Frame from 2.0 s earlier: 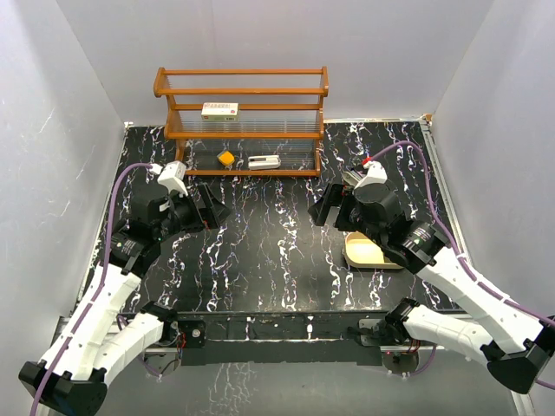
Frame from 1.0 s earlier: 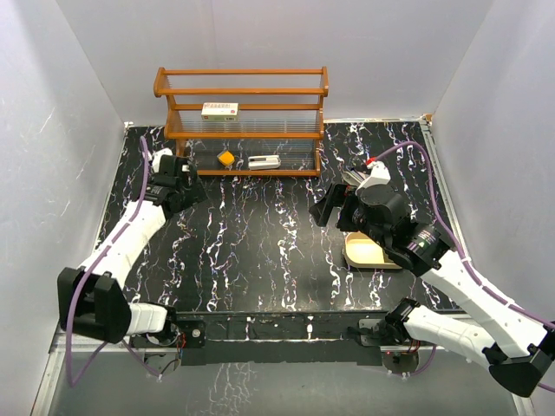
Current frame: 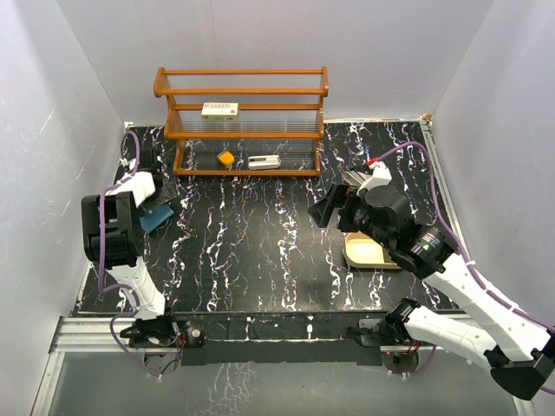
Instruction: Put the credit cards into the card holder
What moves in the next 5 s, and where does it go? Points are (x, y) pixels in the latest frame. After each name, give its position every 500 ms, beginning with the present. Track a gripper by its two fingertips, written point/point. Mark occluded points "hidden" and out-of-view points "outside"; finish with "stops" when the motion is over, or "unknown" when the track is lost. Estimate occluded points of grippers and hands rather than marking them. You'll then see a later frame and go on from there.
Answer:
blue card holder: (155, 218) (168, 215) (204, 220) (253, 234) (269, 241) (269, 241) (269, 241) (269, 241) (270, 240) (272, 239) (274, 237)
robot's left gripper: (142, 215)/(164, 203) (159, 209)/(182, 201) (195, 213)/(218, 209) (249, 224)/(270, 224) (252, 224)/(273, 222) (234, 251)/(253, 242) (242, 254)/(256, 243) (243, 255)/(258, 244) (253, 250)/(264, 239) (255, 242)/(265, 232) (257, 239)/(269, 229)
robot's right gripper: (310, 208)/(339, 210) (313, 210)/(343, 212) (317, 211)/(346, 214) (322, 212)/(351, 217) (317, 220)/(344, 224) (308, 230)/(319, 231) (284, 232)/(295, 230) (283, 240)/(289, 238) (286, 247)/(289, 247) (291, 249)/(296, 249) (284, 228)/(291, 227)

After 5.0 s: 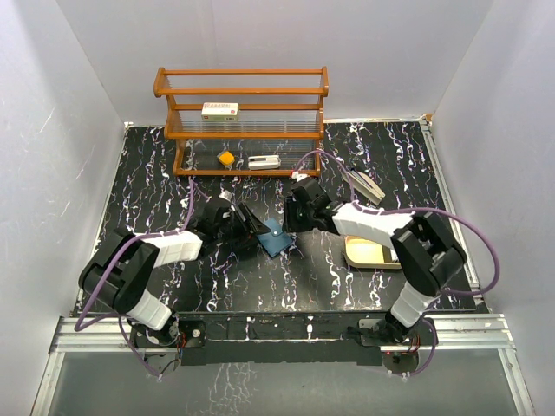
blue card holder: (274, 237) (272, 237) (271, 236) (270, 236) (271, 239) (272, 246) (273, 253) (275, 259) stops
robot's left gripper: (257, 239)/(268, 229) (249, 241)/(262, 231) (255, 237)/(265, 229) (260, 237)/(267, 231) (264, 237)/(265, 237) (264, 247)/(265, 247) (265, 257)/(266, 257) (266, 258)/(267, 258) (265, 259)/(266, 258) (264, 260)/(265, 259) (254, 263)/(266, 255)
robot's right gripper: (284, 228)/(291, 228) (280, 234)/(284, 234) (279, 236)/(281, 236) (279, 236)/(282, 236) (283, 241)/(287, 241) (293, 246)/(301, 246) (275, 249)/(286, 249) (274, 257)/(285, 257) (279, 256)/(282, 256) (288, 254)/(289, 253) (294, 251)/(295, 251)

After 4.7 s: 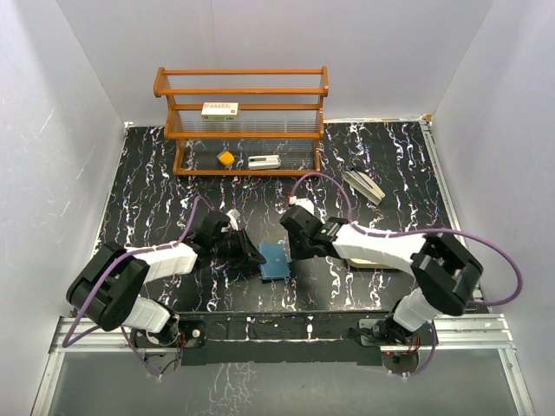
blue card holder: (274, 262) (277, 261) (266, 261) (256, 261) (259, 260) (264, 259) (269, 258) (268, 259) (268, 260) (271, 261) (272, 261)
robot's left gripper: (262, 262)/(265, 260) (247, 255)/(265, 246) (236, 253)/(257, 245) (238, 261)/(256, 254) (237, 265)/(252, 259) (243, 266)/(254, 261) (255, 263)/(256, 262) (251, 264)/(252, 263) (251, 266)/(255, 265) (257, 267)/(261, 265) (258, 266)/(259, 266)
robot's right gripper: (293, 254)/(295, 254) (288, 250)/(290, 250) (274, 244)/(275, 244) (277, 244)/(278, 244) (300, 254)/(301, 254) (305, 259)/(307, 259) (305, 258)/(312, 258) (272, 241)/(288, 242) (272, 257)/(277, 257) (276, 261)/(281, 261) (276, 261)/(281, 261)

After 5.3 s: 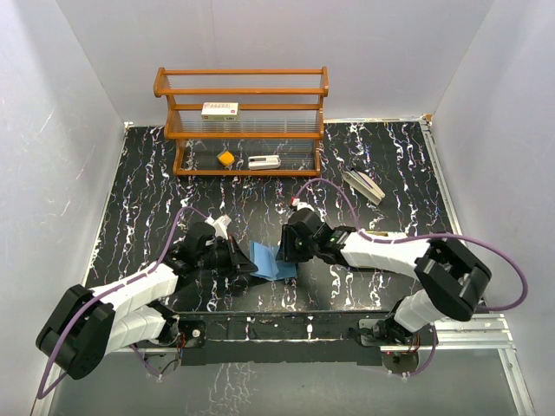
robot's right gripper: (278, 257)/(284, 257) (277, 254)/(287, 254) (277, 256)/(287, 256) (280, 256)/(290, 256) (282, 256)/(290, 256) (277, 255)/(284, 255) (268, 256)/(277, 257) (268, 255)/(281, 255) (271, 262)/(285, 263) (272, 262)/(291, 261) (261, 261)/(277, 260)

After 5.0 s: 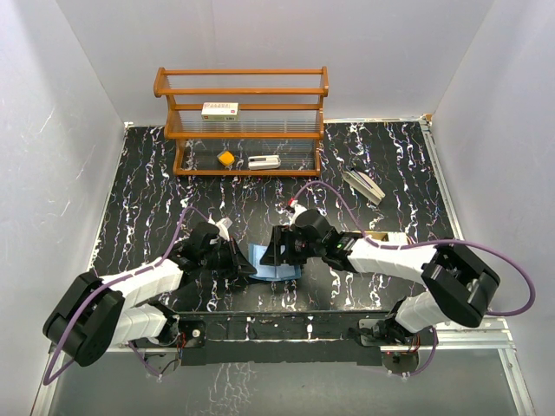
robot's right gripper: (261, 261)/(277, 260) (260, 262)/(269, 262) (264, 265)/(268, 265) (265, 264)/(268, 264) (266, 264)/(269, 264) (272, 252)/(279, 252) (321, 233)/(333, 233) (358, 224)/(379, 226) (377, 232)/(400, 234) (382, 237)/(402, 238) (388, 237)/(399, 237)

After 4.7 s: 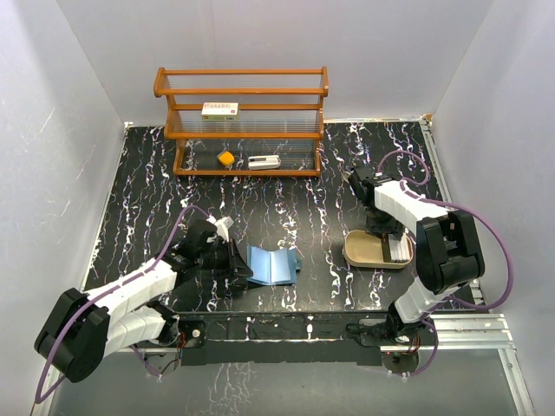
black credit card: (386, 249) (384, 249) (384, 249) (384, 249) (385, 248) (385, 248) (386, 248) (387, 246) (376, 231) (317, 234) (279, 248)
robot's right gripper: (384, 237)/(400, 238) (389, 236)/(398, 236) (388, 235)/(398, 236) (389, 235)/(398, 236) (391, 236)/(400, 237) (392, 236)/(397, 236) (393, 235)/(396, 235) (391, 229)/(393, 229) (381, 213)/(383, 214) (321, 216)/(323, 217) (278, 234)/(280, 234)

